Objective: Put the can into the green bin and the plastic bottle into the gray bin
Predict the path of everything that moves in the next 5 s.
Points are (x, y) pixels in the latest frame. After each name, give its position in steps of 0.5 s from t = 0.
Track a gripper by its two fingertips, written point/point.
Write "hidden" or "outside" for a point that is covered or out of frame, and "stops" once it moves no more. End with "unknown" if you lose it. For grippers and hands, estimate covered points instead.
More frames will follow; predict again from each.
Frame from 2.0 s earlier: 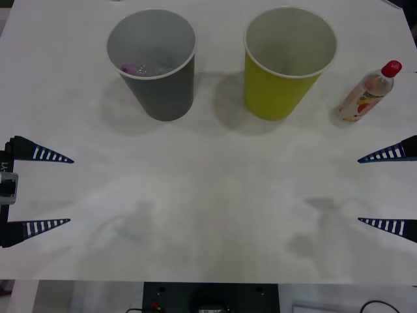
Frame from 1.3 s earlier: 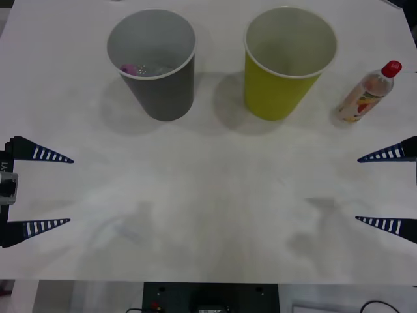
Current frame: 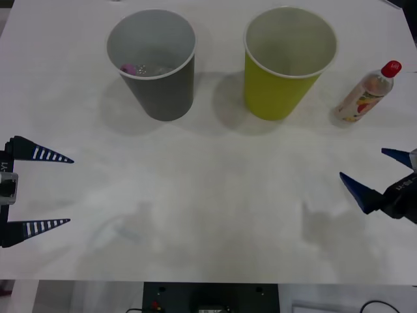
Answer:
robot's right gripper: (344, 174)/(382, 151) (355, 152)/(398, 146) (366, 133)/(409, 133) (369, 120)/(411, 123) (361, 113)/(403, 117) (355, 103)/(396, 107) (349, 95)/(389, 99) (346, 86)/(386, 90) (349, 85)/(380, 89) (358, 86)/(368, 87) (362, 88)/(371, 89)

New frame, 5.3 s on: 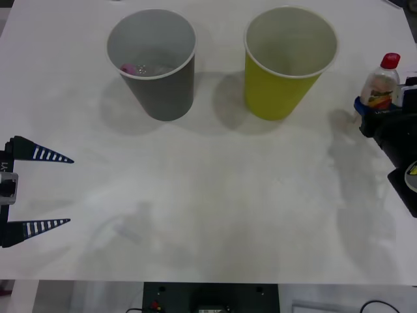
plastic bottle with red cap: (376, 95) (381, 115) (389, 125) (384, 113) (356, 81) (313, 46) (260, 19) (199, 4) (156, 4) (150, 22) (158, 42)
robot's right gripper: (364, 96)/(374, 95) (369, 120)/(378, 116) (374, 137)/(382, 131) (369, 128)/(376, 122) (343, 99)/(350, 93) (304, 57)/(309, 50) (248, 19)/(254, 12) (186, 0)/outside outside (126, 2)/outside (126, 11)/outside

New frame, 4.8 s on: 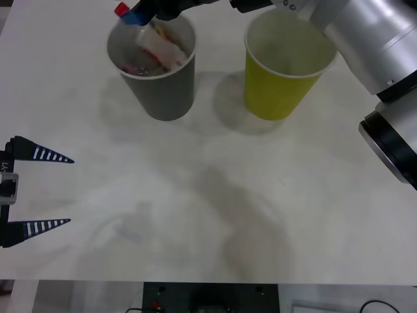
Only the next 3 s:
robot's right gripper: (122, 12)/outside (146, 3)/outside (193, 27)/outside (252, 86)/(268, 34) (306, 141)/(311, 82) (350, 191)/(349, 129) (370, 212)/(370, 153)

